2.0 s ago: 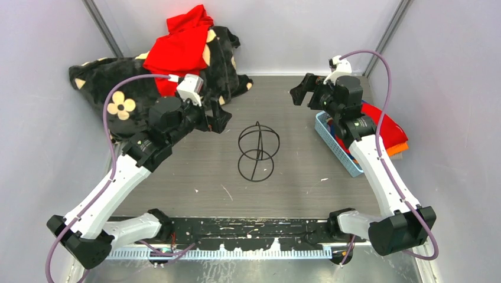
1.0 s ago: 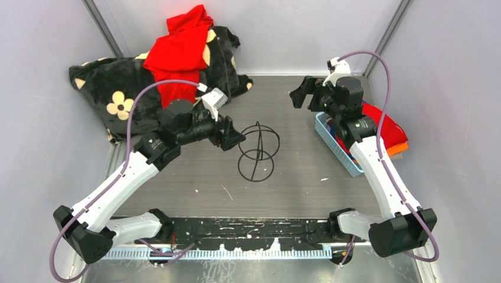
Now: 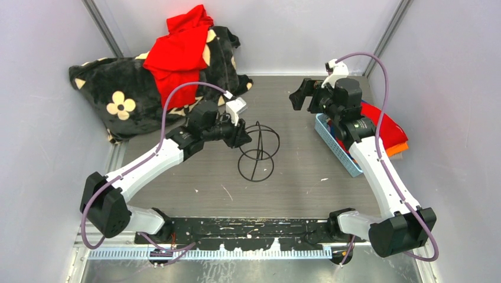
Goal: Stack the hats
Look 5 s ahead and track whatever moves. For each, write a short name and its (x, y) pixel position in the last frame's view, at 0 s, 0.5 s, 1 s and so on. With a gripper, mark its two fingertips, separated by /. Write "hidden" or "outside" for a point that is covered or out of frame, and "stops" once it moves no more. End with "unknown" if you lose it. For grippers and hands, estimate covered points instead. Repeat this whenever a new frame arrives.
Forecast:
black wire hat stand: (258, 152) (257, 143) (263, 128) (266, 115) (264, 110) (259, 111) (255, 113) stops
robot's left gripper: (249, 135)/(252, 139) (251, 134)/(252, 134) (259, 119)/(259, 119) (261, 104)/(262, 104) (259, 99)/(259, 99) (252, 100)/(253, 100) (247, 104)/(248, 104) (240, 107)/(249, 111) (234, 99)/(246, 103) (231, 100)/(243, 105) (230, 104)/(243, 108)
robot's right gripper: (291, 96)/(314, 96) (291, 97)/(314, 97) (291, 94)/(314, 94) (291, 93)/(314, 93) (292, 93)/(315, 93) (292, 93)/(316, 93) (292, 93)/(316, 93) (294, 92)/(317, 94) (318, 101)/(343, 109) (341, 128)/(362, 140) (349, 137)/(358, 143)

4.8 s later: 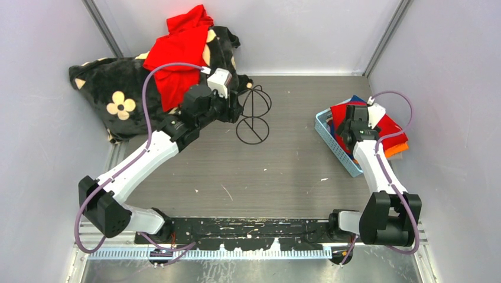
red bucket hat: (368, 128) (368, 124) (328, 78) (282, 63) (250, 76) (243, 88) (242, 86) (254, 85) (253, 98) (249, 101) (248, 102)
robot's left gripper: (230, 103)/(243, 108) (230, 104)/(243, 109) (223, 101)/(236, 105) (208, 100)/(222, 104) (198, 102)/(212, 105) (196, 104)/(211, 107) (197, 104)/(212, 106) (202, 103)/(217, 106) (210, 102)/(224, 105) (213, 101)/(228, 104) (217, 93)/(232, 94)
robot's right gripper: (345, 133)/(361, 144) (353, 130)/(354, 131) (331, 65)/(331, 66) (284, 52)/(284, 52) (258, 68)/(258, 69) (246, 79)/(246, 79) (246, 76)/(246, 76) (265, 67)/(265, 68) (265, 81)/(265, 82) (264, 71)/(269, 81) (278, 67)/(287, 75)

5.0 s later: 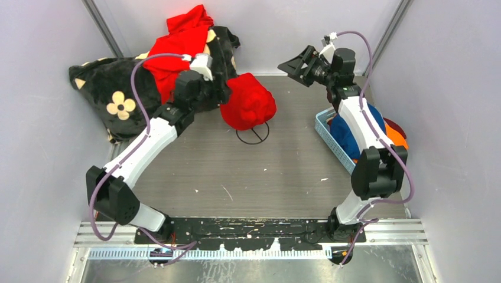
blue bucket hat: (357, 130) (357, 130) (357, 130) (357, 130) (357, 130) (357, 130) (357, 130) (357, 128) (354, 123) (343, 111) (338, 106)
light blue plastic basket: (355, 138) (355, 138) (355, 138) (355, 138) (355, 138) (355, 138) (355, 138) (354, 137) (352, 132) (342, 119) (336, 112)
orange hat: (376, 141) (376, 141) (376, 141) (376, 141) (376, 141) (376, 141) (376, 141) (376, 140) (370, 135) (350, 120) (340, 112)
dark red hat: (381, 134) (381, 134) (381, 134) (381, 134) (381, 134) (381, 134) (381, 134) (381, 134) (376, 131) (358, 121) (349, 114)
robot's left gripper: (216, 90)/(231, 90) (224, 83)/(234, 81) (231, 84)/(231, 84) (224, 83)/(224, 83) (226, 95)/(226, 95) (225, 102)/(227, 100) (205, 100)/(216, 94) (192, 93)/(205, 87) stops
robot's right gripper: (279, 67)/(288, 74) (281, 70)/(291, 77) (282, 72)/(292, 78) (281, 76)/(291, 82) (281, 79)/(291, 86) (285, 82)/(298, 88) (308, 98)/(327, 107) (306, 112)/(325, 121) (301, 106)/(318, 115) (296, 84)/(312, 93) (293, 80)/(309, 87)

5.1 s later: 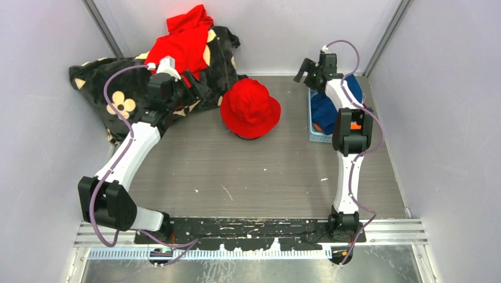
blue bucket hat: (337, 106) (336, 106) (336, 106) (336, 106) (335, 103) (334, 101) (316, 87) (292, 69) (266, 56) (237, 48) (221, 51)
robot's left gripper: (194, 92)/(207, 87) (193, 90)/(206, 85) (196, 88)/(209, 84) (199, 90)/(211, 86) (199, 91)/(212, 86) (199, 92)/(212, 87) (199, 92)/(212, 87) (196, 89)/(209, 85) (192, 88)/(206, 83) (187, 90)/(202, 85) (184, 91)/(199, 86)
robot's right gripper: (294, 79)/(310, 86) (311, 58)/(332, 66) (323, 92)/(342, 104) (319, 109)/(337, 121) (322, 112)/(334, 120) (330, 115)/(331, 116) (337, 84)/(338, 84) (313, 37)/(314, 38) (271, 10)/(272, 10) (241, 15)/(242, 15) (227, 18)/(227, 17)

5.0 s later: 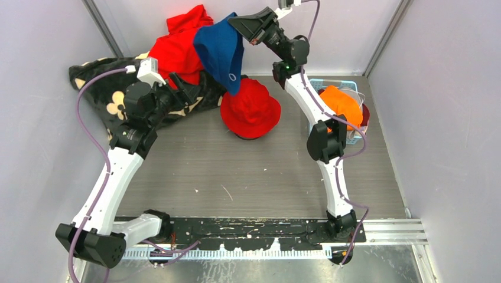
blue bucket hat: (220, 52) (214, 59) (207, 67) (201, 74) (205, 79) (222, 81) (239, 84) (247, 96) (251, 104) stops
robot's left gripper: (184, 91)/(199, 86) (182, 93)/(198, 88) (179, 93)/(194, 89) (174, 95)/(191, 90) (174, 96)/(191, 91) (177, 97)/(193, 92) (181, 98)/(197, 93) (183, 98)/(198, 93) (191, 96)/(205, 91) (202, 98)/(215, 93) (209, 100)/(222, 95)
robot's right gripper: (226, 19)/(226, 19) (211, 35)/(211, 35) (206, 39)/(206, 38) (204, 47)/(204, 46) (210, 52)/(210, 52) (238, 48)/(238, 48) (263, 57)/(263, 57) (269, 78)/(269, 79) (279, 91)/(279, 91) (278, 87)/(278, 87) (277, 94)/(278, 95)

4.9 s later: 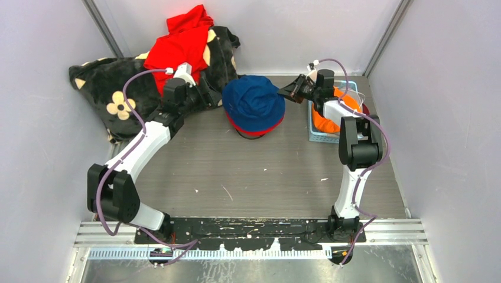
red bucket hat: (254, 106) (253, 106) (254, 106) (254, 106) (254, 106) (254, 106) (253, 108) (252, 113) (255, 122) stops
blue bucket hat: (254, 103) (254, 104) (254, 103) (254, 103) (254, 103) (254, 103) (253, 105) (253, 110) (255, 118) stops
robot's left gripper: (208, 99)/(221, 95) (214, 100)/(226, 96) (217, 98)/(229, 93) (219, 94)/(228, 89) (226, 93)/(231, 89) (229, 89)/(229, 88) (226, 97)/(226, 97) (223, 105)/(223, 105) (226, 114)/(226, 113) (219, 117)/(223, 115) (201, 102)/(212, 97)
robot's right gripper: (278, 92)/(278, 93) (278, 102)/(279, 103) (278, 105)/(279, 105) (278, 105)/(279, 105) (278, 105)/(278, 105) (278, 105)/(278, 106) (277, 107)/(278, 108) (278, 109)/(279, 110) (282, 119)/(282, 120) (283, 119)/(287, 122) (302, 89)/(317, 96)

